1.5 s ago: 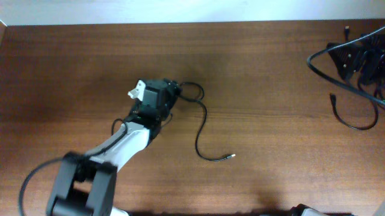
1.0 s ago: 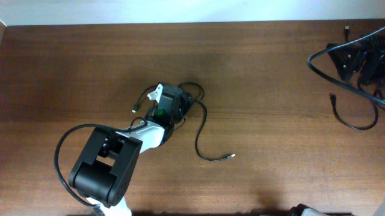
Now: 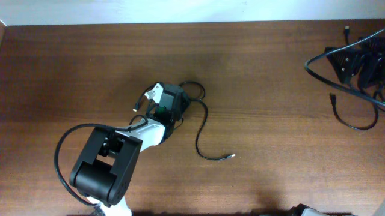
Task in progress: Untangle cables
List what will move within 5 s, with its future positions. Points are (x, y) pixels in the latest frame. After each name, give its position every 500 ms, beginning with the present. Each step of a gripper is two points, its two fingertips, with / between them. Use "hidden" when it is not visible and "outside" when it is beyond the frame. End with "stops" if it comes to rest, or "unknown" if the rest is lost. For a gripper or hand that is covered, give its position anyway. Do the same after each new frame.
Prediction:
black USB cable: (188, 110) (189, 97) (190, 84) (191, 71) (188, 72) (186, 64) (186, 56) (189, 69) (191, 82) (187, 89) (185, 79)
robot's left gripper: (179, 101)/(184, 95) (191, 92)/(191, 92) (177, 64)/(177, 64) (186, 65)/(186, 65) (140, 77)/(140, 77) (168, 51)/(168, 51) (137, 66)/(137, 66) (174, 60)/(174, 60) (196, 84)/(196, 84) (156, 78)/(156, 78) (126, 75)/(126, 75)
robot's right gripper: (328, 50)/(358, 40) (328, 50)/(358, 40) (220, 72)/(238, 56) (211, 70)/(211, 69) (269, 58)/(270, 57) (191, 70)/(207, 58) (272, 43)/(272, 43) (245, 50)/(245, 50) (217, 69)/(217, 69) (207, 78)/(229, 59) (200, 94)/(205, 81)

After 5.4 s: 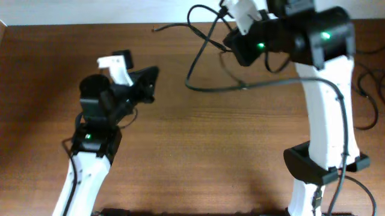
black USB cable: (208, 36) (211, 43) (209, 45) (283, 47) (226, 51) (216, 57) (204, 57) (186, 56) (197, 53) (226, 49) (204, 46)
robot's left gripper: (158, 69)/(158, 69) (196, 47)/(191, 38) (203, 42)/(203, 41) (105, 69)/(105, 69) (195, 70)/(198, 80) (192, 56)/(197, 74) (153, 76)/(153, 76) (144, 58)/(144, 58) (137, 70)/(137, 70) (146, 57)/(152, 61) (209, 60)/(205, 82)
robot's right gripper: (226, 42)/(226, 42) (229, 47)/(229, 47) (223, 50)/(223, 50) (293, 18)/(293, 18) (223, 50)/(223, 50) (242, 57)/(242, 57) (247, 54)/(247, 54) (217, 67)/(248, 44) (242, 25)/(242, 25) (243, 33)/(243, 33) (274, 32)/(274, 32)

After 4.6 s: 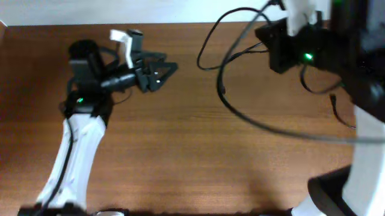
black USB cable: (232, 48) (197, 45) (161, 42) (144, 39) (201, 39) (259, 38) (260, 53) (261, 68) (261, 81) (257, 87) (259, 82)
robot's left gripper: (167, 57)/(177, 66) (202, 57)/(198, 79) (176, 57)/(176, 57) (140, 53)/(140, 53) (164, 62)/(164, 62) (133, 56)/(133, 56) (231, 80)/(225, 100) (253, 79)/(244, 105) (265, 86)/(264, 88) (257, 79)/(255, 81) (188, 5)/(204, 0)
robot's right gripper: (259, 33)/(259, 33) (281, 22)/(281, 22) (263, 33)/(263, 33) (252, 42)/(292, 19) (243, 36)/(243, 36) (285, 25)/(285, 25) (282, 45)/(282, 45) (277, 49)/(277, 49) stops

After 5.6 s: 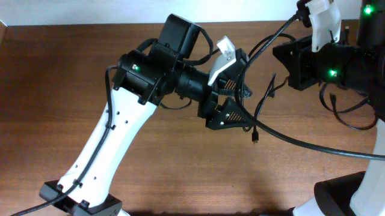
black USB cable: (262, 84) (181, 48) (158, 44) (144, 46) (206, 36) hidden (257, 46) (249, 46) (261, 61) (270, 58) (266, 47)
robot's left gripper: (251, 96)/(255, 124) (201, 88)/(201, 88) (116, 60)/(116, 60) (118, 61)/(118, 61) (145, 53)/(145, 53) (133, 43)/(155, 51) (235, 57)/(240, 84) (217, 58)/(231, 86) (242, 58)/(247, 88) (241, 42)/(247, 74) (254, 59)/(254, 61)
robot's right gripper: (274, 51)/(274, 51) (272, 51)/(272, 51) (241, 64)/(260, 49) (150, 48)/(161, 13) outside outside (258, 17)/(258, 17) (258, 12)/(258, 12) (286, 14)/(286, 14) (294, 14)/(294, 14) (293, 18)/(293, 18)

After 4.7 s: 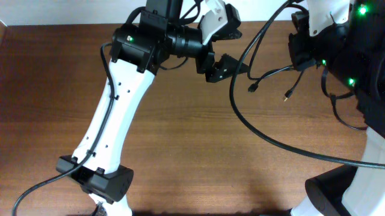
black USB cable: (274, 56) (259, 39) (246, 12) (258, 3) (257, 11) (255, 18) (312, 30) (363, 91) (379, 126) (379, 129) (378, 132)
robot's left gripper: (242, 38)/(250, 69) (234, 47)/(234, 47) (214, 20)/(214, 20) outside outside outside outside/(243, 2) outside/(222, 4) outside/(221, 2) outside outside/(202, 6)
robot's right gripper: (294, 17)/(294, 17) (271, 23)/(319, 0) (317, 25)/(352, 18) outside outside outside outside outside outside outside outside/(339, 190)

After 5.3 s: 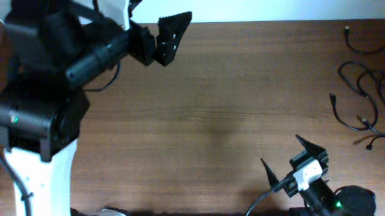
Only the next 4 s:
robot's left gripper: outside/(191, 16) outside/(179, 18) outside (80, 67)/(138, 90) (118, 128)/(149, 137) (99, 134)/(131, 130) stops
robot's right gripper: (263, 158)/(295, 137) (267, 142)/(296, 127) (265, 146)/(292, 129) (265, 146)/(291, 129) (265, 146)/(291, 129) (265, 146)/(291, 129) (265, 146)/(292, 129) (283, 130)/(316, 130) (284, 129)/(317, 130)

